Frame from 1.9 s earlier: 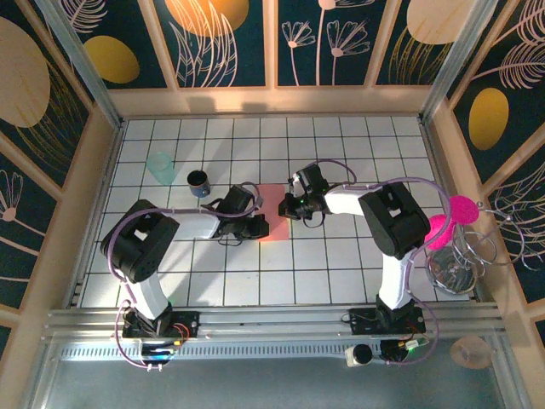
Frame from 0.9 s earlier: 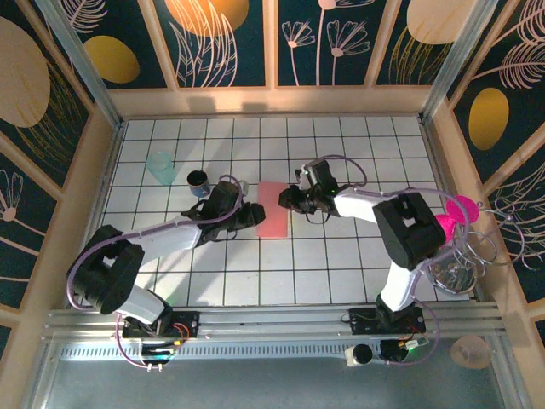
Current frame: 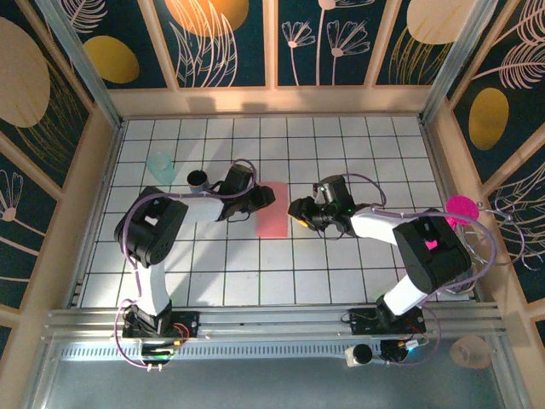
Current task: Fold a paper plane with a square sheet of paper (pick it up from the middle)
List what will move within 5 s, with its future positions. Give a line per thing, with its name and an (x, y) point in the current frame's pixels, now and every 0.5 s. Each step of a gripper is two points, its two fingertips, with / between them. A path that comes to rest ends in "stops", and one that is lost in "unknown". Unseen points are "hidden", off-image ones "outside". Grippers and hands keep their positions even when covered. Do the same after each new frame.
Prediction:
robot's left gripper: (265, 201)/(272, 197) (264, 203)/(271, 200) (264, 203)/(270, 200) (264, 203)/(271, 200) (264, 203)/(270, 200) (263, 200)/(269, 197) (262, 205)/(267, 203) (262, 206)/(265, 205) (263, 196)/(266, 195) (260, 201)/(262, 200) (260, 202)/(262, 201)
robot's right gripper: (288, 212)/(296, 218) (285, 218)/(292, 224) (281, 227)/(288, 232) (279, 227)/(284, 231) (280, 224)/(283, 226) (286, 230)/(286, 230) (287, 230)/(287, 230) (269, 220)/(269, 221) stops

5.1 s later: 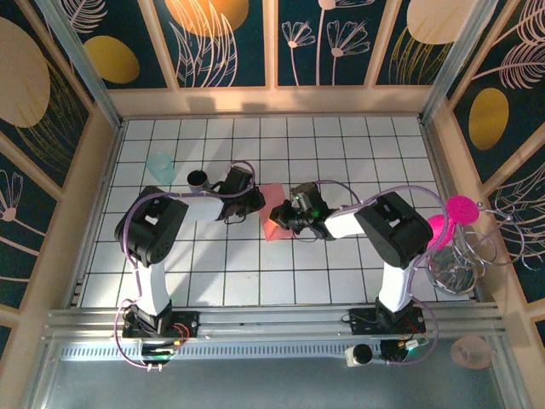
robot's left gripper: (260, 202)/(262, 202) (260, 202)/(262, 202) (260, 202)/(261, 202) (260, 203)/(261, 202) (259, 202)/(262, 201) (245, 187)/(250, 185) (243, 200)/(248, 198) (254, 207)/(255, 207) (264, 217)/(264, 217) stops
robot's right gripper: (269, 217)/(269, 217) (269, 215)/(269, 215) (270, 215)/(270, 215) (270, 216)/(270, 216) (270, 216)/(270, 217) (265, 212)/(270, 216) (264, 210)/(271, 216) (270, 217)/(271, 218) (270, 218)/(270, 218) (270, 216)/(271, 216) (278, 204)/(278, 205)

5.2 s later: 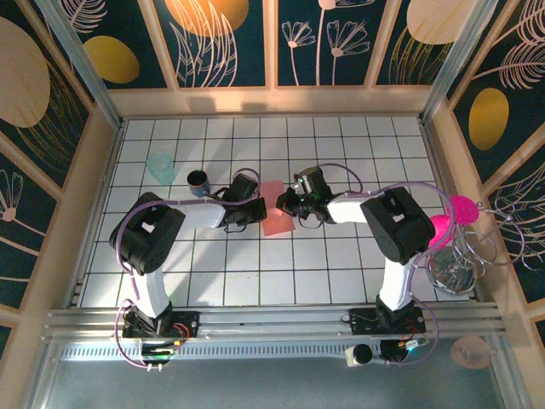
robot's left gripper: (262, 213)/(262, 213) (262, 213)/(262, 213) (270, 209)/(271, 209) (272, 223)/(273, 223) (269, 228)/(269, 227) (267, 231)/(267, 231) (260, 233)/(260, 233) (265, 228)/(266, 228) stops
robot's right gripper: (276, 204)/(276, 205) (280, 208)/(280, 208) (280, 208)/(280, 208) (280, 207)/(280, 208) (280, 207)/(280, 208) (280, 207)/(280, 207) (280, 207)/(280, 207) (280, 207)/(280, 207) (277, 201)/(277, 201) (271, 214)/(271, 214) (269, 220)/(269, 220)

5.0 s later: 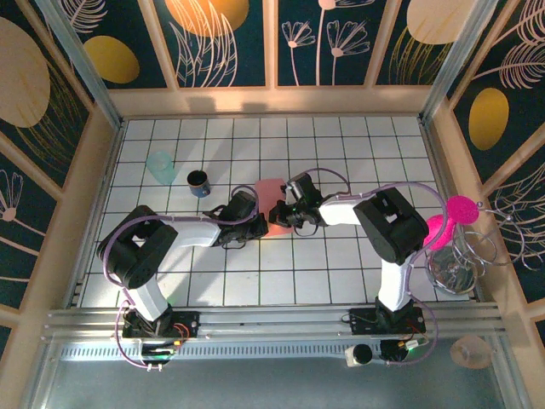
pink paper sheet: (272, 207) (272, 208) (272, 209) (272, 210) (272, 209) (271, 209) (270, 210) (271, 208) (272, 203) (270, 190) (267, 176)
robot's left gripper: (264, 229)/(265, 229) (263, 230)/(264, 230) (266, 220)/(266, 220) (263, 214)/(265, 214) (259, 220)/(260, 220) (259, 220)/(261, 220) (259, 221)/(260, 220) (260, 222)/(261, 221) (247, 207)/(256, 202) (260, 198)/(266, 190) (264, 196)/(268, 190)
robot's right gripper: (269, 220)/(269, 220) (285, 201)/(285, 201) (294, 194)/(296, 195) (278, 206)/(285, 210) (276, 213)/(282, 218) (275, 214)/(279, 218) (272, 210)/(275, 213) (273, 213)/(274, 215) (276, 198)/(276, 198) (276, 177)/(277, 177) (273, 177)/(273, 177)

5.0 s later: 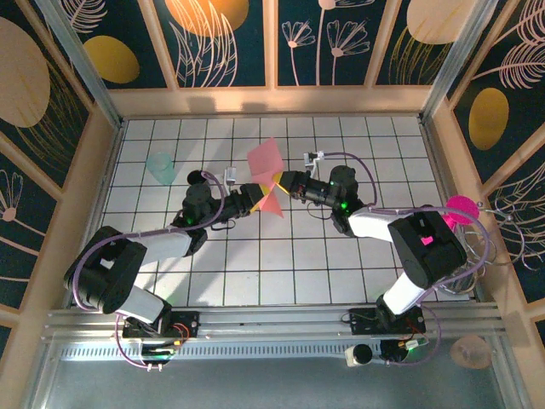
pink paper sheet: (267, 176) (269, 179) (255, 172) (232, 160) (263, 187) (268, 193) (267, 193) (267, 195) (269, 203) (271, 210) (271, 210)
robot's left gripper: (264, 196)/(268, 190) (266, 193)/(267, 191) (251, 195)/(252, 194) (231, 181)/(232, 181) (254, 201)/(259, 202) (258, 198)/(273, 197) (227, 214)/(243, 207) (229, 213)/(245, 205) (235, 216)/(249, 209) (245, 229)/(256, 222) (251, 234)/(258, 230)
robot's right gripper: (273, 177)/(273, 177) (274, 178)/(275, 180) (302, 177)/(308, 181) (322, 175)/(329, 180) (333, 182)/(340, 187) (318, 191)/(326, 196) (262, 192)/(269, 194) (263, 205)/(270, 207) (267, 208)/(274, 209) (271, 210)/(277, 213) (272, 214)/(278, 216)

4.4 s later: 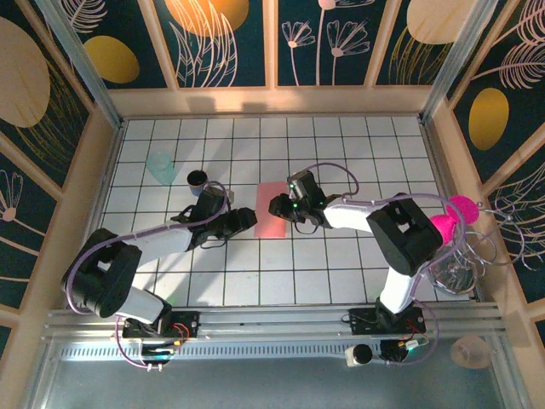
robot's left gripper: (243, 226)/(255, 220) (251, 233)/(258, 229) (256, 232)/(262, 229) (259, 220)/(264, 217) (258, 219)/(261, 217) (261, 218)/(262, 217) (263, 209)/(263, 209) (263, 209)/(263, 209) (263, 209)/(264, 209) (263, 209)/(264, 209) (250, 202)/(257, 198)
robot's right gripper: (270, 208)/(277, 210) (272, 214)/(278, 216) (272, 214)/(278, 216) (273, 214)/(278, 216) (274, 213)/(280, 216) (273, 202)/(285, 205) (261, 219)/(275, 210) (262, 230)/(274, 217) (269, 225)/(278, 215) (270, 221)/(272, 218) (263, 234)/(263, 233)

